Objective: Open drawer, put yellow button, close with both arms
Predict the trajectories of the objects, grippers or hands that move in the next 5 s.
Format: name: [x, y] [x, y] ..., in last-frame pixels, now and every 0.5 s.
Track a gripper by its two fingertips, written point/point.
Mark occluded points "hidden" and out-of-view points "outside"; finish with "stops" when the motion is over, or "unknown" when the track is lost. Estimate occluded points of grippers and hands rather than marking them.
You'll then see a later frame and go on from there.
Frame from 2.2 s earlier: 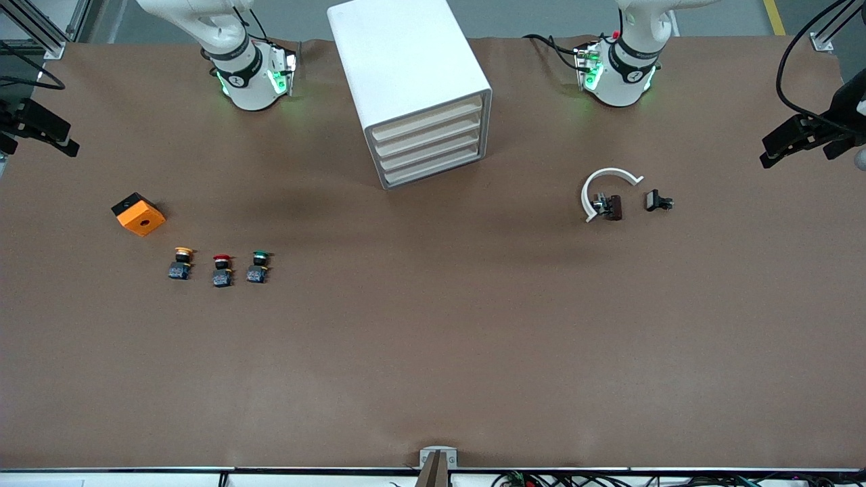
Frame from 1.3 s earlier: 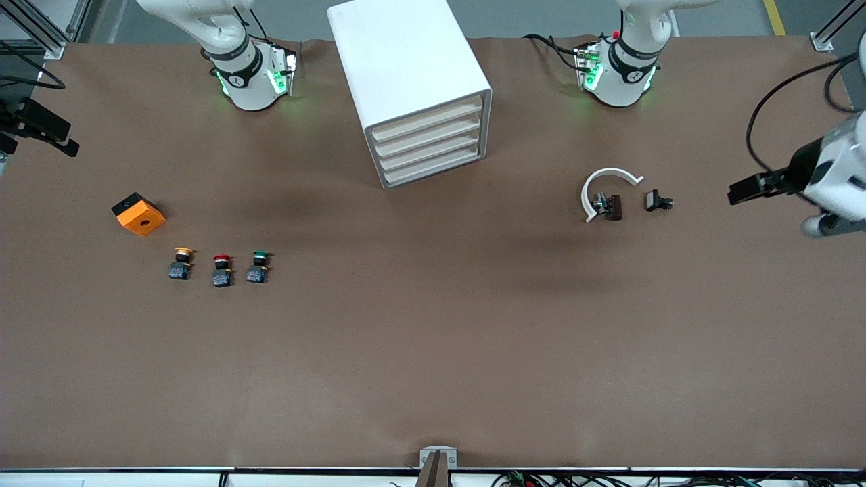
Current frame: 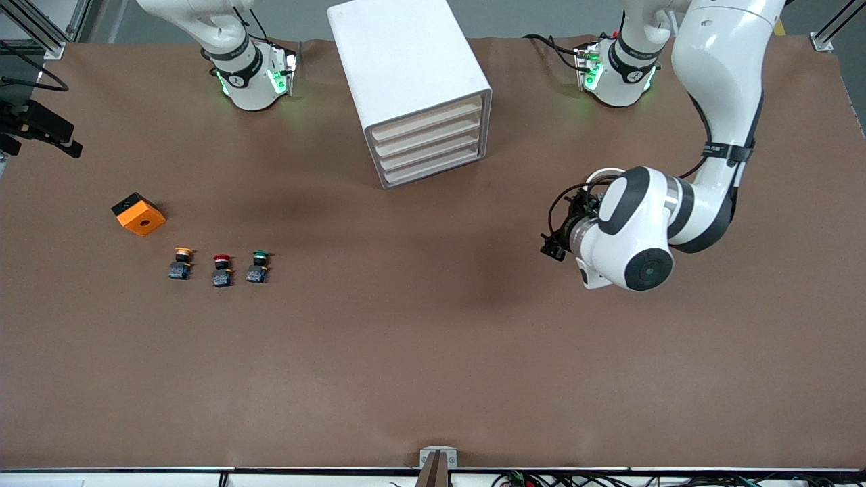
yellow push button: [180, 264] [180, 264] [180, 264] [180, 264] [180, 264] [180, 264] [181, 264] [181, 263] [175, 257] [174, 226] [198, 187]
white drawer: [414, 80] [414, 80] [414, 80] [414, 80] [414, 80] [414, 80] [414, 80] [419, 91] [428, 113] [438, 137] [442, 148]
robot's left gripper: [544, 235]/[565, 201] [527, 222]/[534, 186] [498, 193]/[503, 159] [470, 168]/[469, 138] [453, 143]/[451, 127] [450, 132]/[448, 116] [438, 115]/[437, 103] [439, 116]/[439, 113] [452, 142]/[451, 139] [465, 168]/[464, 165] [482, 212]/[478, 190]
robot's right gripper: [21, 151]/[79, 153] [47, 169]/[101, 171] [76, 220]/[124, 224] [123, 261]/[164, 265] [145, 275]/[182, 277] [159, 272]/[194, 273] [168, 271]/[192, 272] [173, 272]/[189, 272] [167, 266]/[183, 266] [163, 236]/[182, 236] [188, 196]/[208, 200]

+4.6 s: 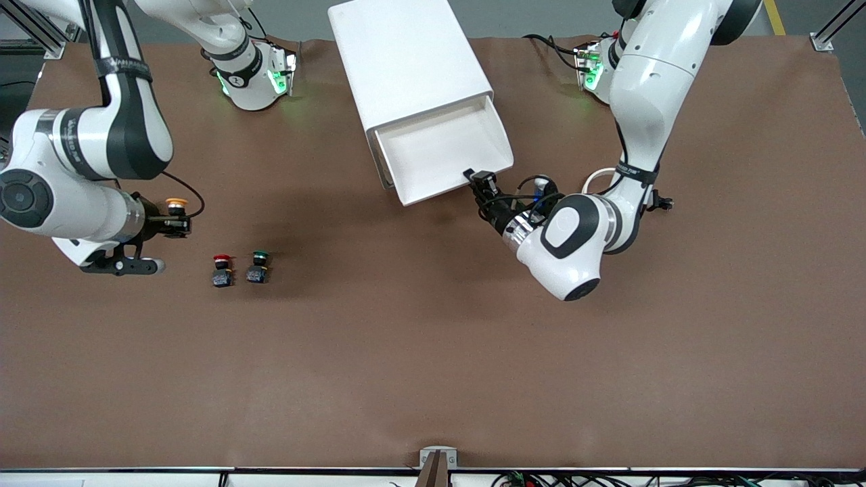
yellow push button: [175, 218] [217, 177] [317, 145] [390, 149] [411, 152] [433, 154] [441, 157] stops
robot's left gripper: [467, 178]/[466, 172] [493, 226]/[488, 198] [558, 269]/[552, 234] [615, 274]/[614, 236] [629, 288]/[641, 250] [635, 297]/[664, 265] [638, 289]/[676, 266] [628, 274]/[667, 259] [594, 243]/[633, 237] [532, 237]/[569, 229] [487, 213]/[523, 202]
robot's right gripper: [168, 227]/[187, 227] [202, 188]/[222, 193] [304, 147]/[321, 159] [379, 152]/[389, 168] [412, 160]/[417, 178] [432, 150]/[437, 167] [433, 152]/[438, 168] [432, 149]/[440, 171] [427, 139]/[442, 178] [362, 136]/[390, 173] [258, 160]/[302, 181]

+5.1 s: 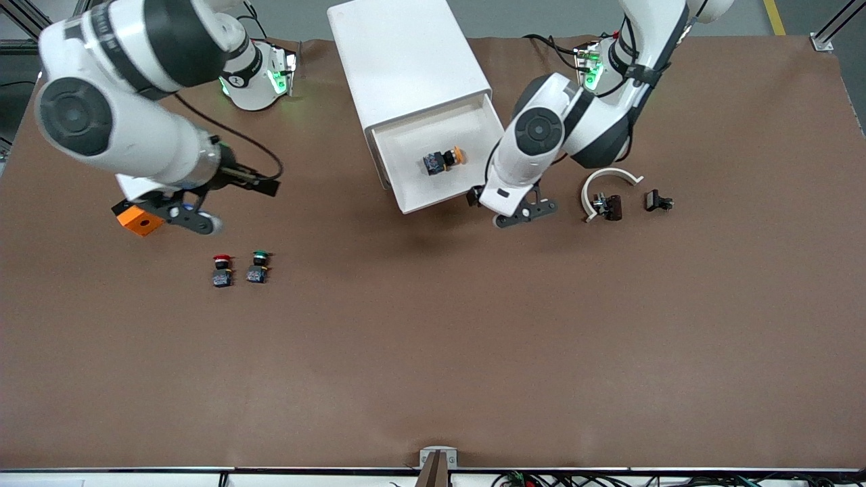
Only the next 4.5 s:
white drawer: [442, 149] [429, 117] [417, 86] stops
robot's left gripper: [479, 203]/[515, 192] [448, 166]/[484, 155] [434, 145]/[469, 135] [428, 143]/[463, 134] [485, 217]/[518, 197] [566, 264]/[596, 237] [662, 285]/[699, 262] [726, 272]/[775, 253] [765, 210]/[823, 199] [748, 158]/[807, 150]
robot's right gripper: [229, 170]/[273, 187] [154, 212]/[199, 217] [115, 227]/[160, 227] [89, 217]/[138, 216] [81, 205]/[131, 205] [65, 187]/[118, 187] [47, 181]/[103, 182] [41, 180]/[96, 181] stops

